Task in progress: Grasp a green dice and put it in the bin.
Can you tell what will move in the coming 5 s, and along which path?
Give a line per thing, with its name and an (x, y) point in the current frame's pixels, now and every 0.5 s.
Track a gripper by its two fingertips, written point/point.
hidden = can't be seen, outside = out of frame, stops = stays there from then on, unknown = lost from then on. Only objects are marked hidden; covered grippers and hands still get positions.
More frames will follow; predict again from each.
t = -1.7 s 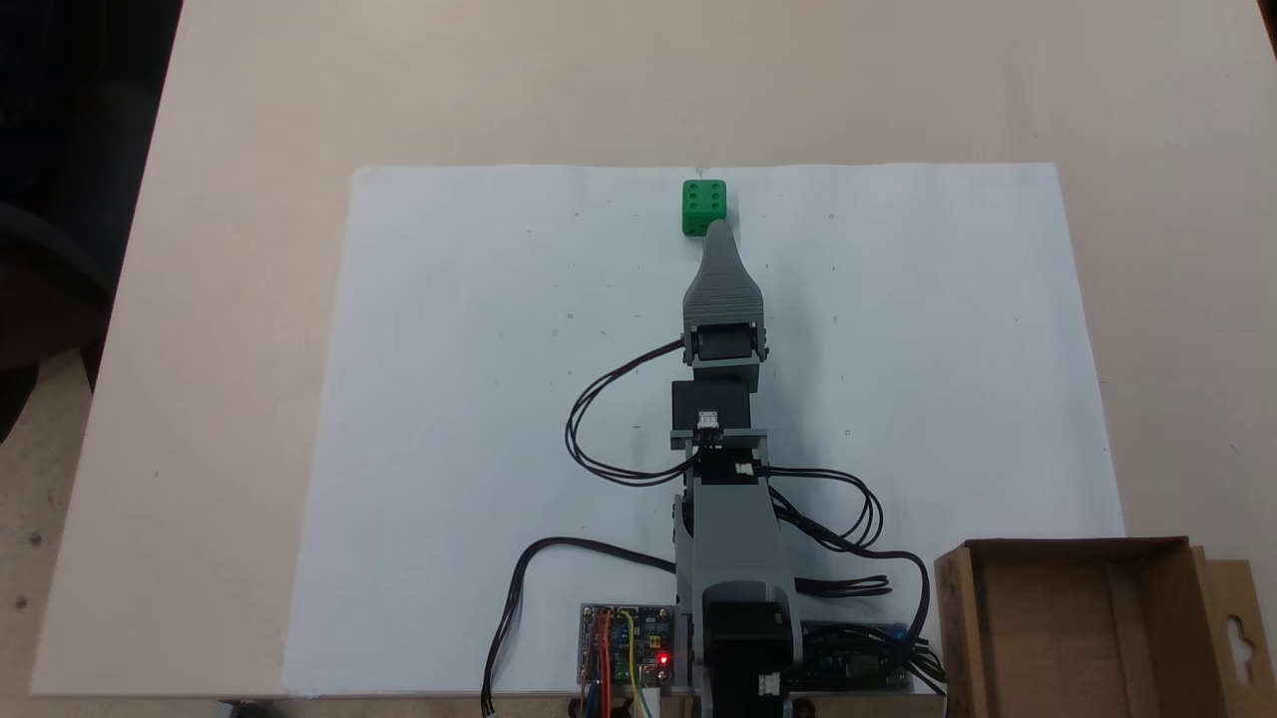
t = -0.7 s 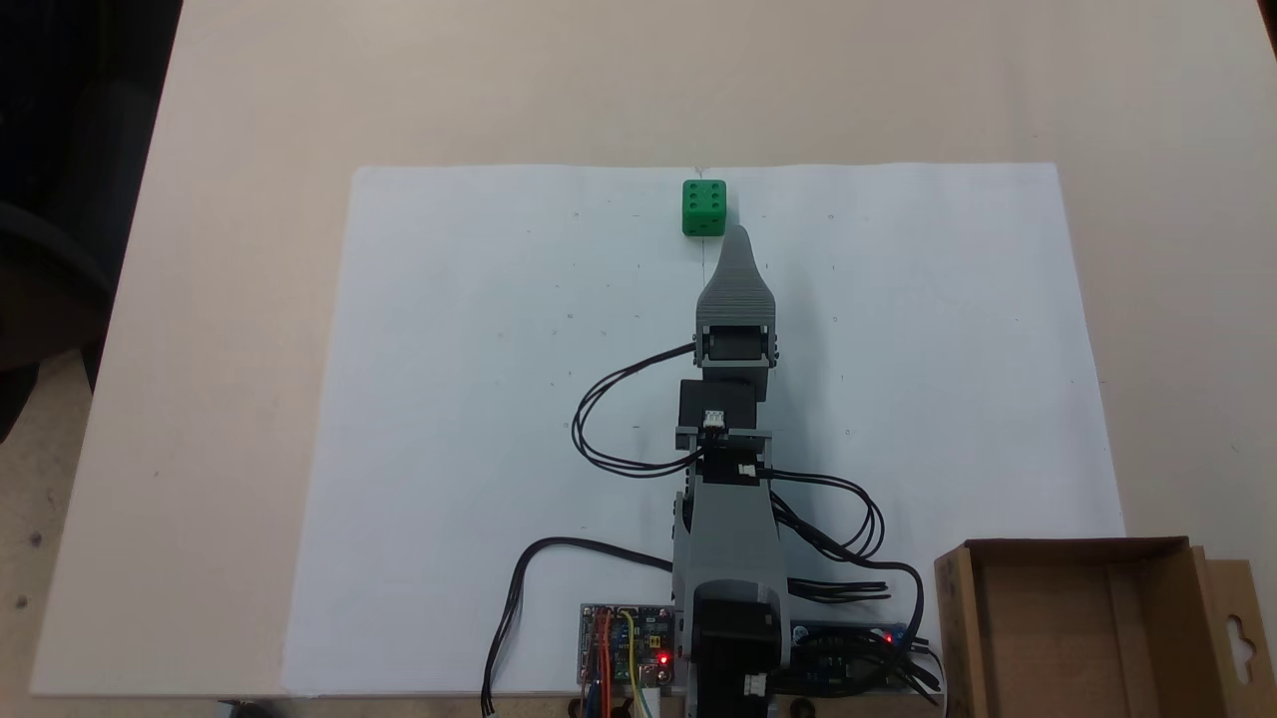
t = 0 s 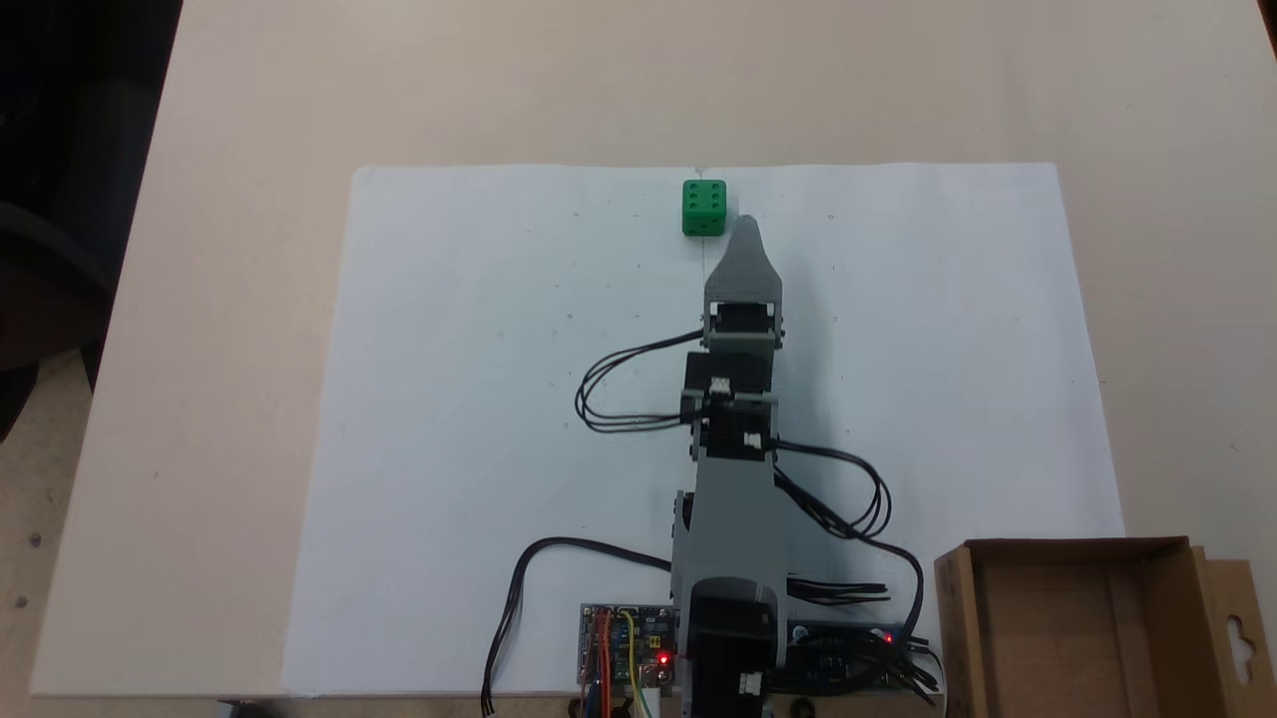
gripper: (745, 205)/(740, 253) (738, 195)/(734, 260) (734, 165)/(731, 228) (738, 127)/(734, 192) (722, 135)/(720, 198) (697, 137)/(696, 194) (684, 144)/(683, 198) (687, 154)/(685, 207) (697, 155)/(693, 208) (703, 162)/(699, 212) (702, 178)/(699, 215)

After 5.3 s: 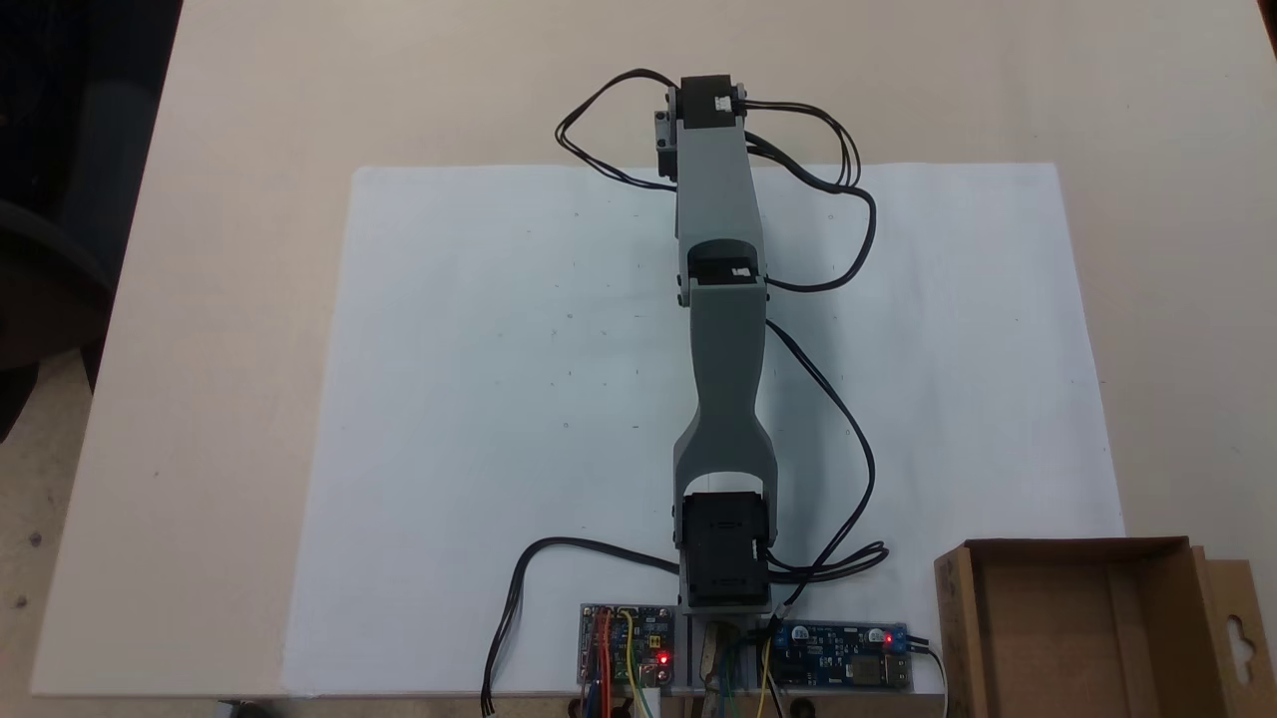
gripper: (702, 183)/(699, 219) (708, 184)/(705, 220) (713, 191)/(709, 219) (748, 164)/(742, 193) (962, 141)/(938, 174) (1161, 329)/(1118, 350) (1231, 534)/(1181, 547) (1162, 629)/(1119, 638) (1192, 622)/(1111, 640) outside (1068, 38)/(1018, 113)

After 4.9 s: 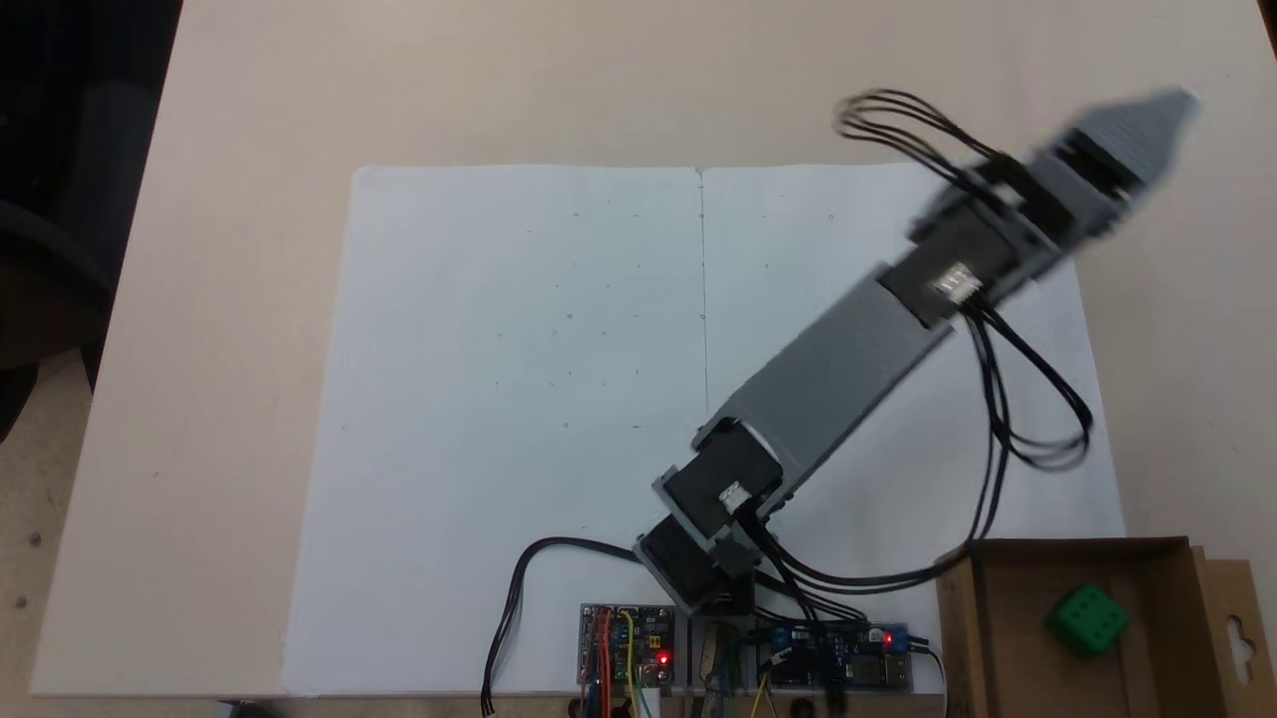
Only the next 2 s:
gripper: (1180, 64)/(1116, 138) (785, 151)/(771, 220) (739, 281)/(732, 339) (735, 257)/(729, 306) (737, 237)/(731, 275)

